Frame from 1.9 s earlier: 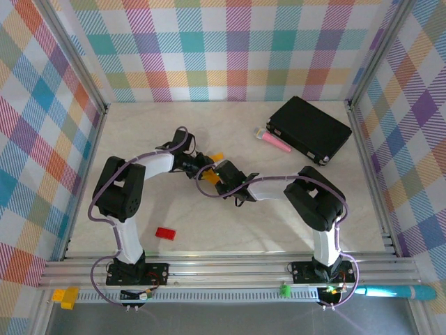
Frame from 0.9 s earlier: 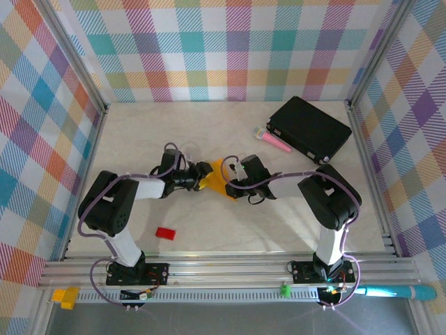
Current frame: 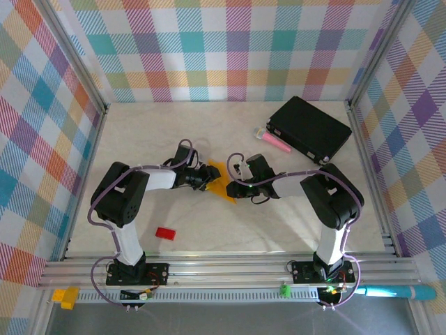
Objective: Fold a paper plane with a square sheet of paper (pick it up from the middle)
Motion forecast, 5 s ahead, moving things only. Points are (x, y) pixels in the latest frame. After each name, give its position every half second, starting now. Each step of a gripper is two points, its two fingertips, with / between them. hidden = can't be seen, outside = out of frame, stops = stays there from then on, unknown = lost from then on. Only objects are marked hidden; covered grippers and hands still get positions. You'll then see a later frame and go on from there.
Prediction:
robot's left gripper: (215, 183)/(221, 178) (214, 183)/(219, 180) (214, 183)/(220, 179) (214, 183)/(220, 179) (213, 180)/(219, 175) (222, 174)/(224, 172) (222, 178)/(223, 176) (221, 178)/(222, 177) (219, 179)/(221, 178) (220, 176)/(222, 175) (223, 177)/(224, 176)

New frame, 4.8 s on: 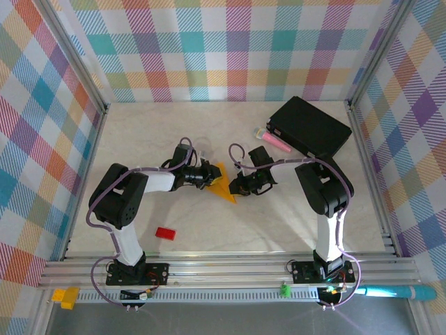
robot's right gripper: (227, 194)/(228, 194) (227, 194)/(228, 195) (228, 198)/(231, 199) (230, 199)/(231, 200) (230, 200)/(231, 200) (229, 199)/(231, 200) (232, 202)/(233, 203) (233, 197)/(237, 198) (221, 191)/(224, 191) (222, 196)/(225, 196) (223, 197)/(226, 197)

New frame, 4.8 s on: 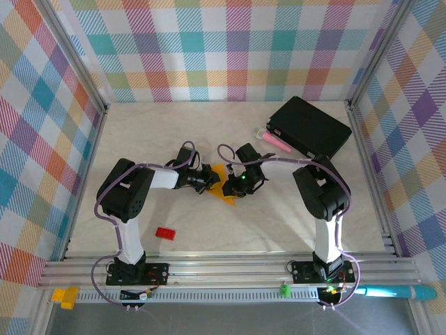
robot's right gripper: (223, 197)/(226, 197) (224, 198)/(227, 199) (224, 199)/(227, 200) (226, 190)/(232, 191) (228, 196)/(233, 196) (230, 197)/(233, 197) (231, 197)/(233, 197) (231, 197)/(234, 197) (231, 191)/(236, 190) (224, 193)/(224, 193) (225, 194)/(225, 194)

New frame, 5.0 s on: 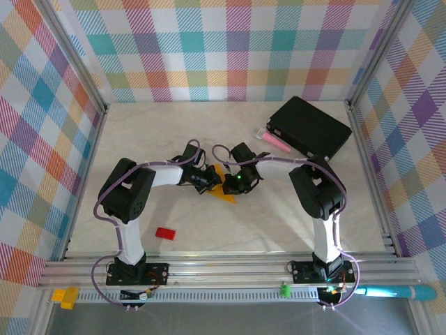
robot's left gripper: (221, 185)/(221, 185) (220, 185)/(220, 185) (220, 185)/(220, 185) (220, 185)/(220, 185) (221, 184)/(221, 184) (222, 177)/(222, 177) (222, 183)/(222, 183) (213, 175)/(214, 174) (199, 162)/(200, 162) (189, 160)/(197, 154) (190, 176)/(200, 163)
robot's right gripper: (225, 194)/(225, 194) (228, 196)/(228, 196) (239, 206)/(239, 206) (231, 193)/(233, 193) (227, 193)/(228, 194) (228, 194)/(229, 194) (228, 194)/(229, 194) (230, 195)/(230, 195) (227, 193)/(229, 194) (223, 170)/(230, 172) (222, 175)/(227, 177)

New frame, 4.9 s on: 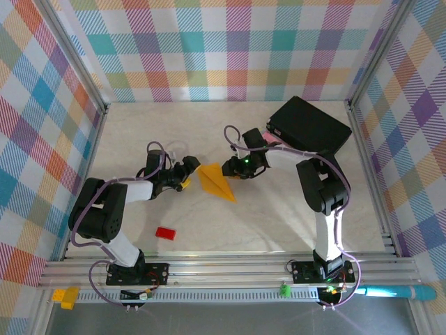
orange folded paper: (215, 181) (215, 181) (215, 180) (215, 168) (215, 153) (215, 151) (214, 149) (215, 149) (214, 149) (207, 150) (200, 160)
robot's left gripper: (190, 178)/(200, 165) (191, 176)/(201, 162) (193, 175)/(203, 162) (200, 164)/(210, 153) (210, 156)/(215, 148) (216, 155)/(219, 150) (218, 154)/(220, 151) (219, 152)/(219, 151) (217, 154)/(217, 154) (209, 156)/(210, 157) (205, 167)/(206, 167)
robot's right gripper: (222, 175)/(228, 176) (221, 176)/(224, 177) (221, 175)/(222, 175) (223, 150)/(223, 150) (222, 146)/(222, 146) (220, 144)/(220, 144) (221, 145)/(221, 145) (224, 145)/(224, 146) (232, 141)/(238, 147) (251, 149)/(262, 154) (263, 149)/(275, 156)

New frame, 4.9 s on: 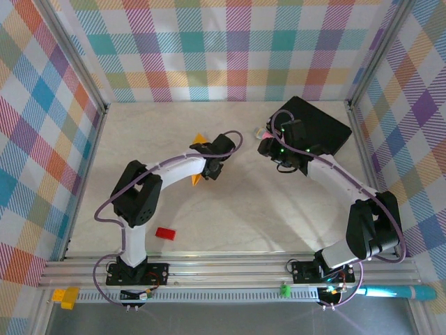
orange folded paper: (199, 159) (203, 162) (206, 165) (209, 167) (211, 168) (213, 165) (214, 162) (216, 161) (220, 167) (224, 173) (225, 175)
robot's left gripper: (205, 166)/(206, 167) (206, 171)/(207, 173) (207, 172)/(210, 175) (212, 172)/(217, 177) (220, 163)/(230, 168) (196, 160)/(211, 162) (206, 165)/(211, 165) (208, 155)/(209, 155) (216, 159)/(217, 160) (222, 170)/(223, 172) (222, 171)/(223, 172)
robot's right gripper: (262, 148)/(274, 155) (265, 152)/(277, 159) (266, 153)/(278, 160) (266, 153)/(278, 160) (267, 152)/(279, 159) (244, 162)/(255, 168) (232, 164)/(243, 170) (235, 162)/(245, 168) (253, 161)/(263, 168) (257, 162)/(268, 170) (247, 177)/(249, 179)

